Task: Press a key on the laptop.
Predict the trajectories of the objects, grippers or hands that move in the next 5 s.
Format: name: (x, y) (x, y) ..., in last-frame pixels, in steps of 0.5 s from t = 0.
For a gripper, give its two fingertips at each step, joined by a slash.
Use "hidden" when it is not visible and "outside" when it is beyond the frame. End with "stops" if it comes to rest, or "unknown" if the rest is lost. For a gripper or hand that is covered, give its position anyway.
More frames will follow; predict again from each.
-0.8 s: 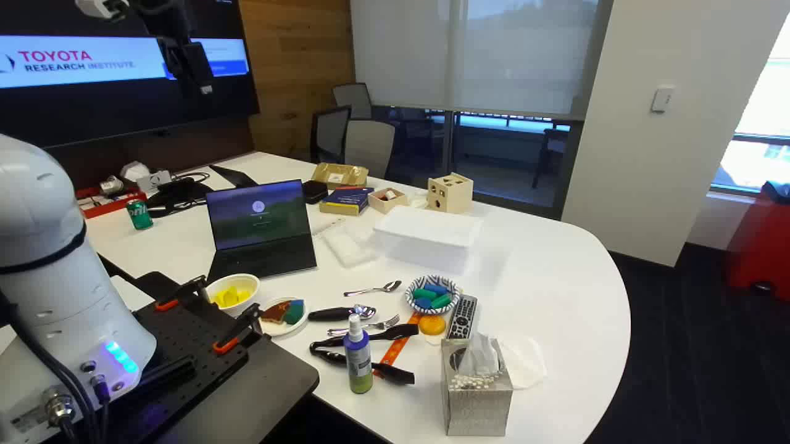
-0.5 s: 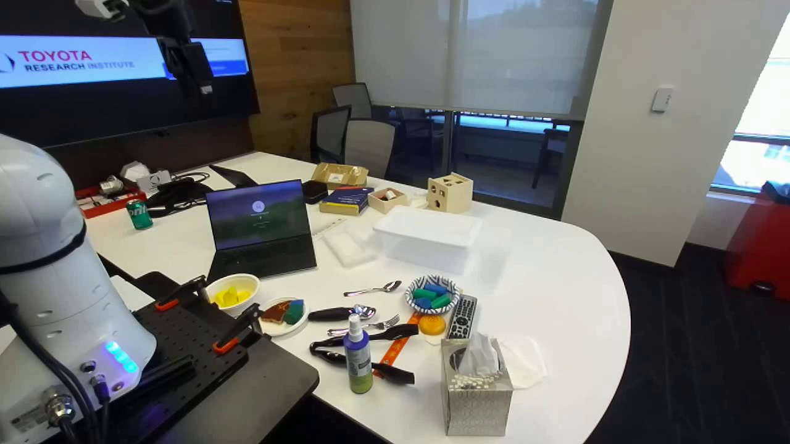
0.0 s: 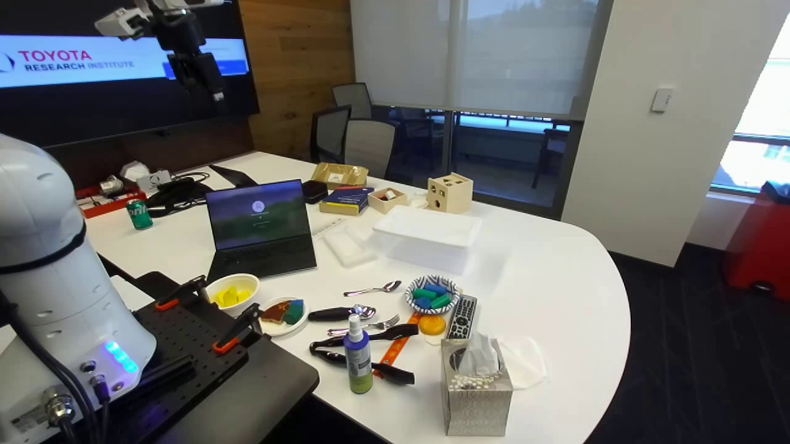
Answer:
gripper: (224, 112)/(203, 107) (245, 140)/(223, 139) (256, 174)/(232, 172) (264, 191)/(253, 191) (268, 207)/(268, 207) (276, 218)/(276, 218) (283, 228)/(282, 228) (292, 231)/(291, 231) (295, 234)/(295, 234) stops

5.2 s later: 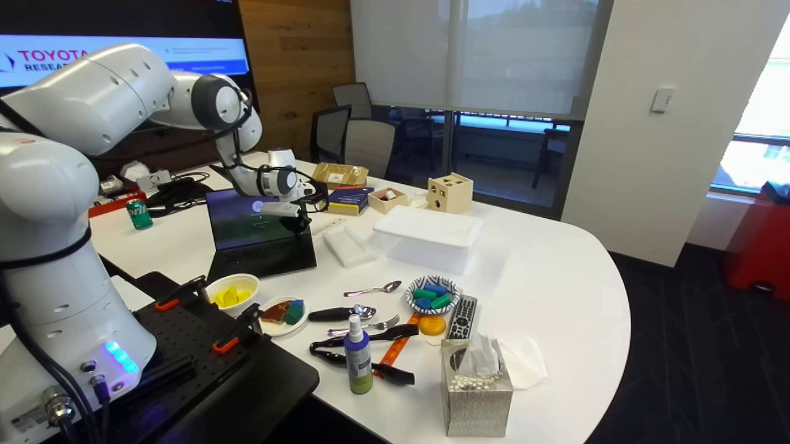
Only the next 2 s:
gripper: (300, 238)/(300, 238) (300, 238)/(300, 238) (294, 234)/(294, 234) (287, 220)/(284, 220) (282, 200)/(266, 199)

